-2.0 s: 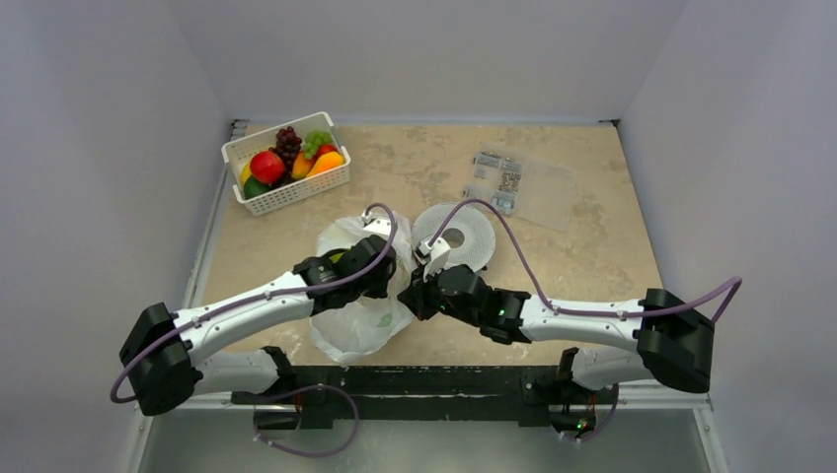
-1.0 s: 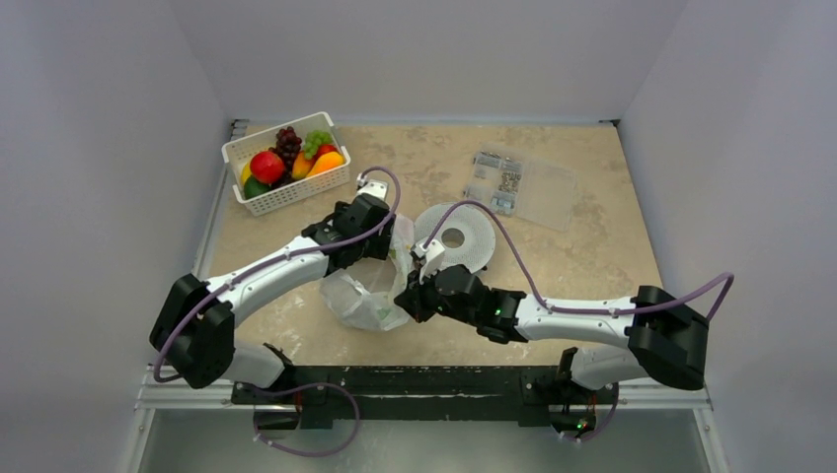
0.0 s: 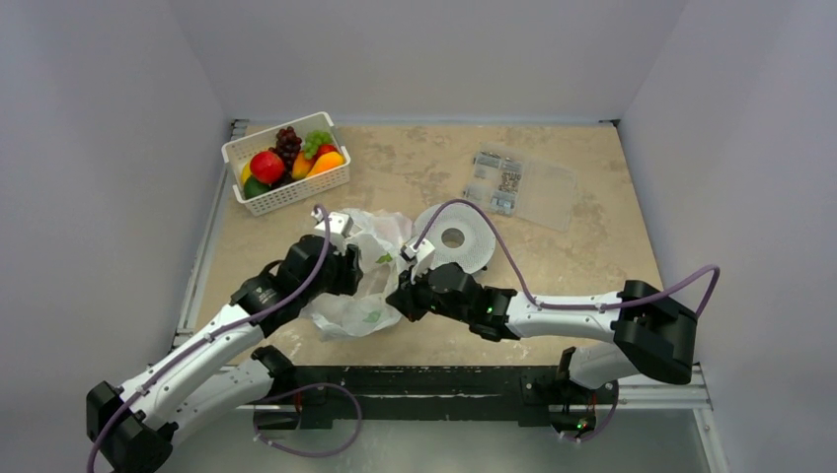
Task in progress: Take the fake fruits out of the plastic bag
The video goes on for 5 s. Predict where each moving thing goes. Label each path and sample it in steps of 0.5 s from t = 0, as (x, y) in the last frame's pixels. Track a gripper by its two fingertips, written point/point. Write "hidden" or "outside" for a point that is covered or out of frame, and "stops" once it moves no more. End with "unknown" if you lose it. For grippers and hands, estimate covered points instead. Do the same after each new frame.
green pear: hidden (343, 244) hidden hidden hidden (345, 238) hidden (348, 248) (358, 246) (370, 247) (375, 251)
robot's left gripper: (343, 268)/(361, 273) (322, 282)/(331, 281) (327, 261)/(336, 259) (351, 242)/(374, 240) (349, 248)/(374, 249) (334, 275)/(360, 275) (287, 274)/(315, 270) (300, 273)/(330, 271) (343, 266)/(366, 269) (364, 265)/(384, 267) (360, 272)/(383, 255)
robot's right gripper: (386, 299)/(387, 298) (385, 299)/(386, 298) (385, 297)/(386, 295) (385, 296)/(386, 295) (385, 296)/(387, 295) (390, 270)/(416, 247) (347, 268)/(370, 230) (385, 234)/(394, 222) (384, 215)/(385, 214) (381, 224)/(382, 223) (386, 228)/(387, 227)

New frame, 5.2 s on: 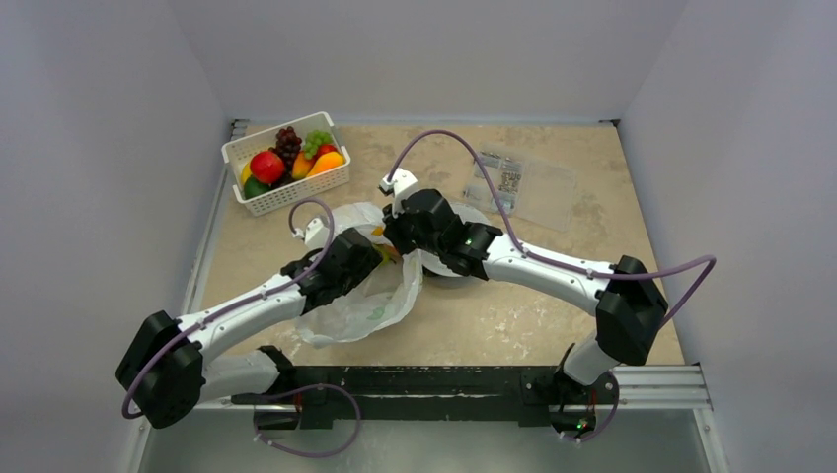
white plastic bag: (360, 277) (356, 273) (353, 265) (362, 272) (368, 280) (364, 290) (359, 295) stops
green pear: (377, 253) (376, 254) hidden hidden (375, 266) (369, 268) (353, 235) (326, 186) hidden (306, 148) (299, 158)
yellow lemon: (379, 235) (380, 235) hidden hidden hidden hidden (364, 247) stops
robot's left gripper: (356, 273)/(377, 252) (343, 270)/(364, 259) (348, 258)/(376, 239) (359, 249)/(369, 243) (358, 262)/(371, 259) (349, 270)/(363, 271) (344, 255)/(358, 258) (304, 188)/(321, 187) (290, 140)/(305, 137) (290, 142)/(304, 140) (269, 149)/(308, 143)
robot's right gripper: (385, 232)/(386, 231) (385, 233)/(387, 232) (384, 234)/(385, 233) (399, 248)/(401, 247) (405, 260)/(406, 259) stops

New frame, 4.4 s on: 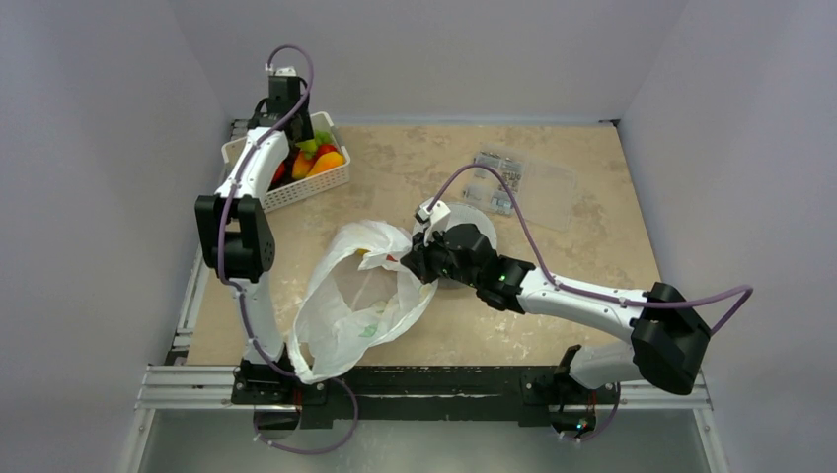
white plastic bag: (358, 299) (358, 299) (356, 301) (355, 301) (356, 298) (362, 292) (365, 284) (361, 277) (357, 270) (360, 269) (363, 267)
yellow lemon: (365, 251) (365, 251) hidden hidden hidden hidden hidden hidden (381, 213) (381, 229) (382, 240)
robot's left gripper: (290, 136)/(303, 133) (271, 152)/(309, 147) (311, 193)/(339, 179) (330, 262)/(347, 260) (366, 291)/(381, 288) (376, 278)/(393, 271) (375, 268)/(396, 256) (388, 256)/(402, 246) (385, 250)/(391, 247) (369, 257)/(393, 248) (381, 245)/(405, 239)

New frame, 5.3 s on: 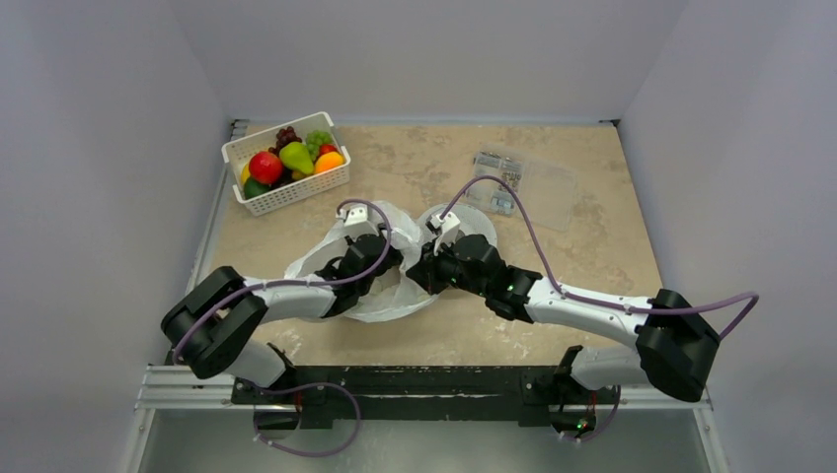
white plastic bag: (365, 265) (367, 270) (364, 277) (363, 280) (361, 281) (360, 281) (360, 281) (357, 281) (354, 284) (350, 288) (348, 290)
pink-red peach: hidden (384, 267) (374, 268) (327, 224) (281, 167) (242, 143) (243, 141) (244, 157) stops
robot's left gripper: (382, 244)/(400, 240) (367, 262)/(385, 260) (355, 268)/(374, 273) (309, 219)/(333, 221) (257, 174)/(279, 164) (219, 146)/(234, 132) (225, 144)/(238, 130) (217, 164)/(240, 135) (259, 187)/(284, 163) (301, 237)/(323, 235) (351, 275)/(371, 280)

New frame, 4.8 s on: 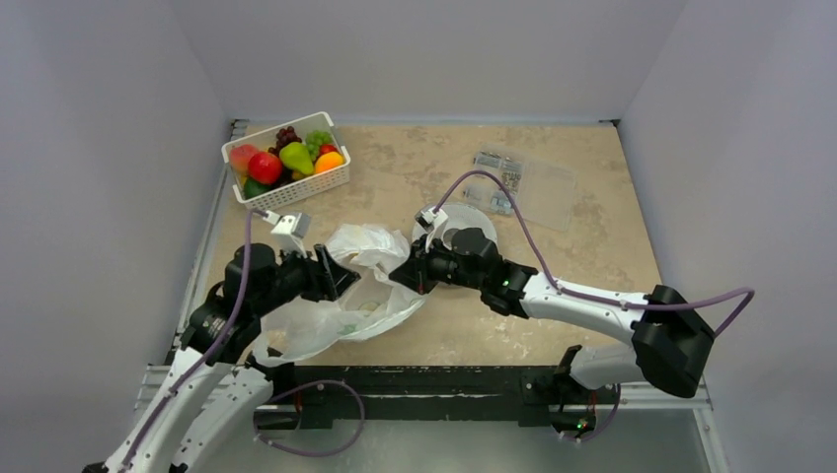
white plastic bag: (347, 291) (350, 287) (352, 282) (362, 282) (364, 283) (359, 282) (353, 280) (342, 271) (343, 278) (340, 286) (340, 292)
yellow lemon: hidden hidden hidden hidden hidden hidden (402, 307) (377, 285) (374, 275) (371, 282) (370, 286)
robot's left gripper: (339, 271)/(358, 274) (353, 274)/(380, 280) (349, 261)/(380, 262) (338, 266)/(369, 264) (334, 283)/(364, 280) (332, 286)/(362, 282) (327, 286)/(357, 282) (330, 269)/(360, 265) (333, 271)/(361, 267) (329, 279)/(355, 275) (330, 284)/(356, 280)
robot's right gripper: (389, 275)/(390, 274) (390, 279)/(391, 278) (391, 280)/(392, 279) (415, 280)/(417, 277) (382, 285)/(409, 252) (355, 252)/(387, 229) (372, 242)/(373, 241) (361, 233)/(362, 232) (380, 248)/(390, 240) (374, 264)/(401, 240) (364, 270)/(388, 252)

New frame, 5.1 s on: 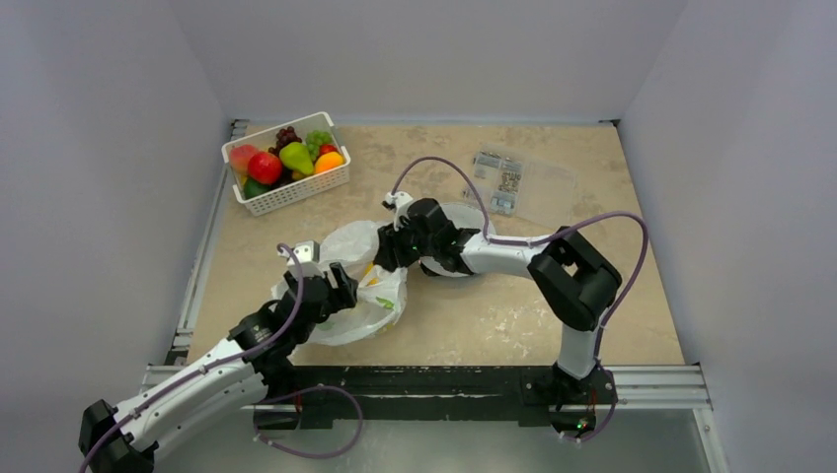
white plastic bag: (347, 286) (341, 288) (347, 299) (348, 304) (348, 305) (344, 300) (345, 295) (356, 289) (355, 284) (354, 276) (344, 276)
yellow lemon: (371, 280) (374, 294) (375, 297) hidden (383, 298) (374, 289) (375, 289) hidden hidden (370, 258) (368, 246)
robot's left gripper: (327, 285)/(355, 281) (340, 289)/(359, 288) (343, 295)/(360, 293) (340, 300)/(359, 297) (345, 298)/(368, 297) (345, 289)/(367, 289) (352, 277)/(380, 276) (371, 282)/(394, 283) (364, 273)/(386, 276) (363, 276)/(383, 284) (332, 209)/(357, 215)
robot's right gripper: (374, 263)/(386, 255) (376, 272)/(377, 272) (369, 262)/(397, 244) (371, 292)/(406, 274) (392, 298)/(400, 293) (387, 293)/(388, 292) (387, 293)/(388, 292) (397, 298)/(398, 297) (397, 284)/(399, 284) (389, 265)/(391, 264) (392, 268)/(394, 267)

